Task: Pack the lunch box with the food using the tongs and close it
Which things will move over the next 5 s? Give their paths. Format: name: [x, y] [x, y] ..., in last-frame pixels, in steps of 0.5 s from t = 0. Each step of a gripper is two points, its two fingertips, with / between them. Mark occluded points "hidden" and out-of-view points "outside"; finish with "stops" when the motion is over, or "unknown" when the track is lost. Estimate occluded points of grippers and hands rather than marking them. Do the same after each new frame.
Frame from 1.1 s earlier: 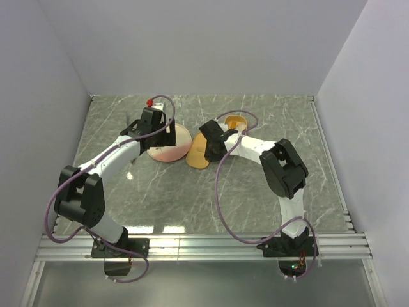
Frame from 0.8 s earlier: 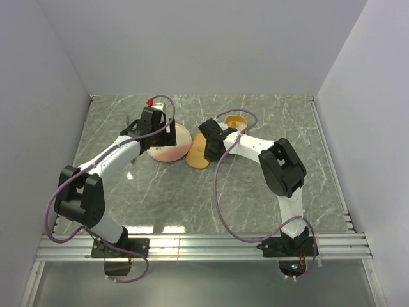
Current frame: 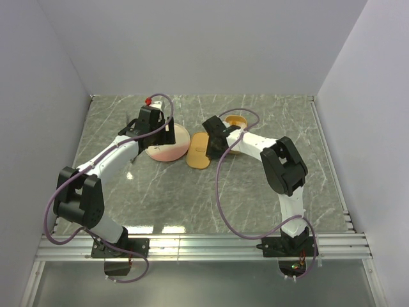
orange lunch box lid: [200, 150] [205, 150] [205, 140] [222, 129] [232, 129] [235, 130] [235, 131] [234, 129] [236, 129] stops
robot's left gripper: [157, 140]/[175, 139] [159, 138]/[176, 138] [160, 138]/[177, 137] [161, 138]/[177, 137] [163, 140]/[179, 139] [163, 138]/[179, 137] [159, 132]/[176, 131] [155, 129]/[173, 127] [152, 129]/[170, 127] stops
robot's right gripper: [211, 159]/[211, 159] [218, 158]/[218, 158] [218, 147]/[218, 147] [236, 133]/[236, 133] [244, 139]/[244, 139] [246, 138]/[246, 138] [247, 139]/[247, 139] [246, 139]/[246, 139] [248, 138]/[248, 138] stops

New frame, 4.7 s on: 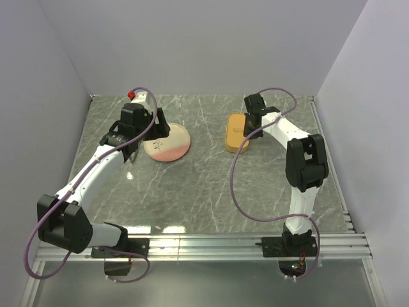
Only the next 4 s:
robot's left gripper: [151, 130]/[169, 128] [151, 130]/[169, 128] [151, 130]/[169, 128] [151, 130]/[169, 128] [151, 131]/[169, 128] [152, 125]/[171, 122] [113, 117]/[134, 107] [101, 121]/[122, 110] [100, 121]/[122, 111]
robot's right gripper: [250, 138]/[250, 138] [250, 138]/[250, 138] [249, 138]/[249, 138] [249, 138]/[250, 138] [246, 136]/[252, 137] [245, 122]/[251, 123] [261, 117]/[270, 120] [267, 131]/[276, 134] [267, 131]/[276, 133]

